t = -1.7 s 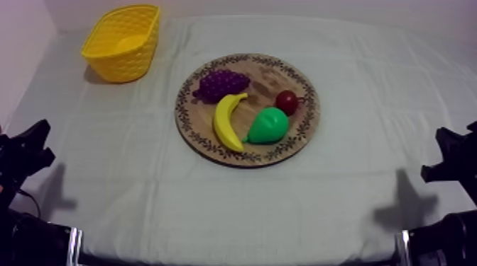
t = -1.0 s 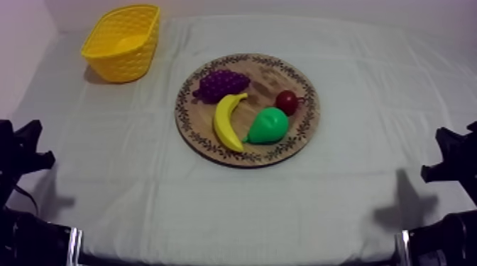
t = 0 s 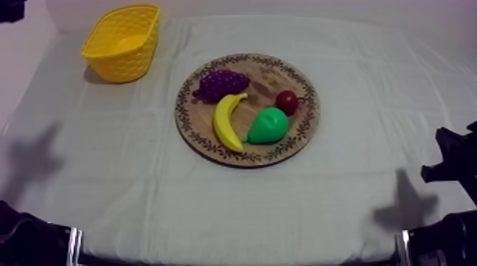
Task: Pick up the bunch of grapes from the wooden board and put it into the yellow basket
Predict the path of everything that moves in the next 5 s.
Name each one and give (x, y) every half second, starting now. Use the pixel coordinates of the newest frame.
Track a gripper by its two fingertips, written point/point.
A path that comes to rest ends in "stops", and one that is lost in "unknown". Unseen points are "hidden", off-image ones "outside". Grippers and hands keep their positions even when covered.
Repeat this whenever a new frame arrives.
robot's left gripper: outside outside outside outside (204, 10)/(204, 10) (208, 15)/(208, 15) (204, 22)/(204, 22) (202, 15)/(207, 33) (192, 12)/(207, 52) (204, 35)/(219, 73) (218, 65)/(232, 100)

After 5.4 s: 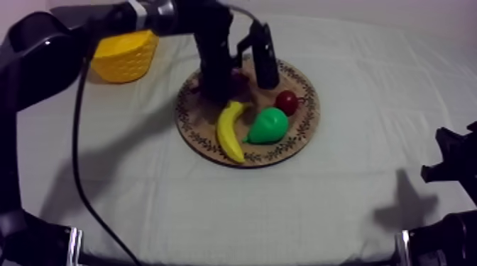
purple bunch of grapes: (221, 83) (221, 88) (221, 87) (221, 74) (230, 67) (220, 40) (166, 16) (110, 16) (103, 13) (107, 15) (113, 28)
robot's left gripper: (215, 75)/(229, 106) (216, 79)/(229, 108) (221, 79)/(232, 103) (220, 66)/(233, 91) (225, 57)/(241, 88) (214, 38)/(238, 71) outside/(180, 13) (97, 13)/(126, 17) (90, 3)/(118, 3) (98, 19)/(124, 18) (106, 33)/(131, 32)

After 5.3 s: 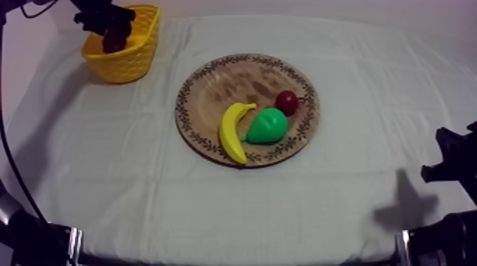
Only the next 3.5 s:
purple bunch of grapes: (117, 36) (124, 46) (128, 52) stops
robot's left gripper: (104, 33)/(132, 32) (100, 30)/(137, 28) (93, 8)/(115, 6) (77, 7)/(81, 6) (67, 59)/(67, 59) (61, 119)/(61, 119) (55, 141)/(55, 141) (46, 126)/(46, 126)

